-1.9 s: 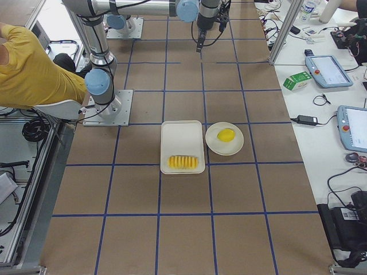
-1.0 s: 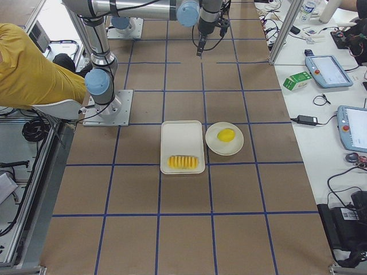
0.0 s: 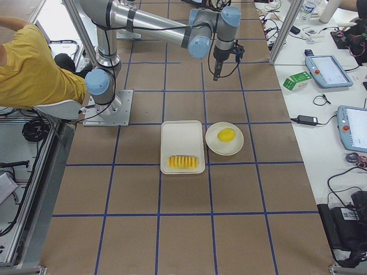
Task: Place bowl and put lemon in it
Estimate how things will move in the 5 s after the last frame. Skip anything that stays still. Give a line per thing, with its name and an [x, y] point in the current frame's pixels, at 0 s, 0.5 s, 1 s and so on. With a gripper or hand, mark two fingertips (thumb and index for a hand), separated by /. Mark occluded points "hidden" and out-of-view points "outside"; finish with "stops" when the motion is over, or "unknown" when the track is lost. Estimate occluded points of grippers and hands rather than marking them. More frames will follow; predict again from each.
white bowl: hidden [205, 18] [205, 18] [206, 18] [206, 30] [205, 47] [205, 53] [205, 54] stops
yellow lemon: [226, 135] [226, 135] [226, 135] [226, 135] [226, 135] [227, 134] [227, 134] [227, 134] [227, 134] [228, 133] [229, 124]
person's hand: outside outside outside outside outside outside outside outside [14, 26]/[13, 22] [34, 36]/[33, 32] [48, 43]/[47, 40]
robot's left gripper: [203, 4]/[203, 10] [204, 8]/[203, 14] [204, 12]/[204, 12] [205, 11]/[205, 11] [206, 23]/[206, 23] [203, 42]/[203, 42] [202, 48]/[202, 48] [205, 36]/[207, 40] [205, 4]/[205, 11] outside outside
robot's right gripper: [217, 68]/[215, 81] [228, 99]/[230, 112] [230, 118]/[234, 132] [229, 120]/[233, 134] [228, 122]/[233, 135] [227, 125]/[232, 138] [225, 125]/[231, 138] [225, 126]/[230, 139] [225, 127]/[230, 139] [227, 127]/[231, 138] [228, 121]/[233, 133]

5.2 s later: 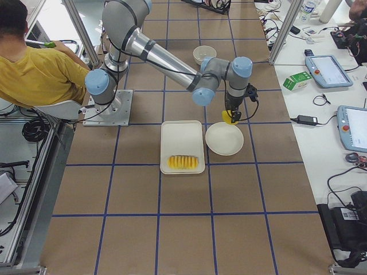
yellow lemon: [229, 117] [224, 76] [217, 61] [210, 48] [206, 50] [204, 52] [204, 54] stops
person's hand: [51, 45]/[50, 42] [46, 48]/[46, 45] [52, 48]/[54, 44] [59, 48]/[63, 43] [68, 55]/[73, 51] [68, 56]/[74, 53] [66, 57]/[72, 54] [63, 56]/[68, 54] [57, 55]/[60, 53] [52, 53]/[55, 51] [49, 54]/[52, 51]
robot's right gripper: [228, 110]/[233, 121] [222, 70]/[227, 80] [213, 49]/[218, 57] [206, 42]/[213, 49] [203, 45]/[210, 51] [201, 49]/[209, 54] [200, 51]/[208, 57] [199, 52]/[207, 58] [197, 52]/[206, 59] [199, 47]/[209, 54] [204, 45]/[212, 54]

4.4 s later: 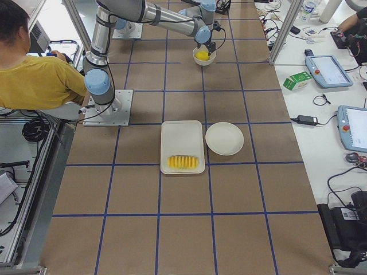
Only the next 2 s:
robot's right gripper: [199, 48]/[209, 55] [203, 45]/[212, 53] [207, 48]/[210, 60] [201, 44]/[202, 56] [200, 42]/[198, 54]

